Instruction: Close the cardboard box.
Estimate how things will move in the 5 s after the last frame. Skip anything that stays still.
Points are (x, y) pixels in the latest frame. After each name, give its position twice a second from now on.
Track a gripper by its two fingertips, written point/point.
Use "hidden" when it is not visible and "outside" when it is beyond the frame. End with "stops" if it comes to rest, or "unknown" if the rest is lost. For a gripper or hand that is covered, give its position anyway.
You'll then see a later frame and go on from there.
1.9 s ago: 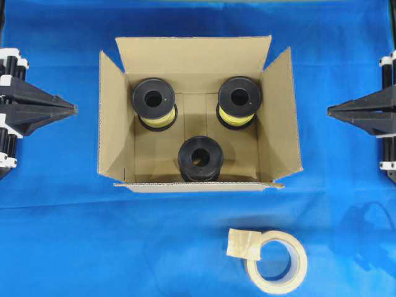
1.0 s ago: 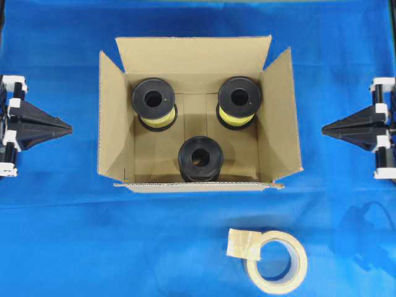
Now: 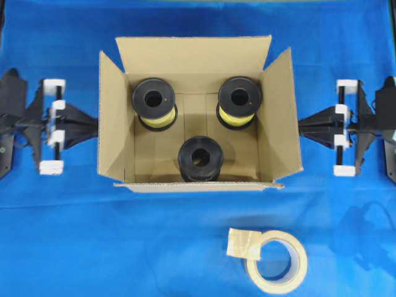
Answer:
robot's left gripper: (109, 126)/(109, 128) (149, 113)/(150, 115) (167, 107)/(168, 109) (173, 113)/(174, 116) (210, 90)/(210, 93) (219, 61)/(219, 63) (224, 76)/(224, 78) (223, 79)/(223, 82) (221, 77)/(221, 79) stops
robot's right gripper: (288, 130)/(288, 126) (257, 128)/(257, 123) (225, 126)/(225, 121) (223, 130)/(224, 126) (223, 130)/(223, 126) (223, 130)/(223, 126) (223, 130)/(223, 125) (223, 130)/(224, 125) (249, 144)/(248, 139) (275, 221)/(273, 215) (268, 203)/(266, 197)

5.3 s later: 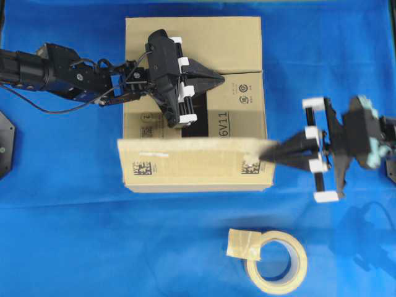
cardboard box: (196, 118) (196, 118) (196, 118) (196, 118) (196, 118) (196, 118) (196, 122) (197, 131) stops
robot's left gripper: (219, 77)/(220, 80) (219, 78)/(219, 80) (218, 76)/(218, 78) (204, 17)/(205, 20) outside (192, 6)/(193, 8) (195, 31)/(196, 33) (183, 81)/(184, 84) (170, 104)/(171, 107) (168, 109)/(169, 111) (164, 112)/(165, 114)
robot's right gripper: (262, 159)/(261, 154) (252, 147)/(252, 143) (251, 146)/(251, 142) (250, 146)/(250, 141) (249, 145)/(250, 141) (249, 145)/(250, 141) (249, 144)/(249, 139) (249, 142)/(249, 138) (248, 141)/(249, 137) (248, 127)/(248, 123) (248, 123)/(249, 118)

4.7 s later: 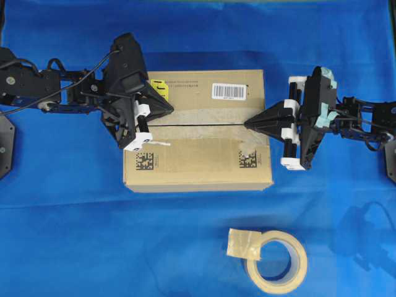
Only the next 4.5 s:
robot's left gripper: (166, 111)/(167, 113) (162, 113)/(162, 116) (142, 116)/(142, 118) (150, 125)/(150, 128) stops

